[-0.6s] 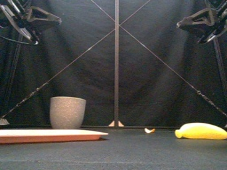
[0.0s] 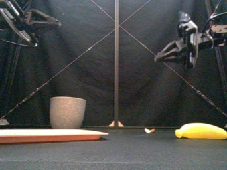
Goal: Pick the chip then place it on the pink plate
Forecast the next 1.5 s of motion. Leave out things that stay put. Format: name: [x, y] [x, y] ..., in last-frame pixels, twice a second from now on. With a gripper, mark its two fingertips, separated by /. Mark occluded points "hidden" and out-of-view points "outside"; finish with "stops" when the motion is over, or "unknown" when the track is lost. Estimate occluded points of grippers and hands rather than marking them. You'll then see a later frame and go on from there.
left gripper: [61, 23]/[60, 25] [60, 27]/[59, 29] [58, 32]/[57, 34] [57, 34]/[57, 35]
right gripper: [155, 59]/[156, 61] [150, 93]/[163, 107] [142, 115]/[157, 127] [141, 121]/[156, 132]

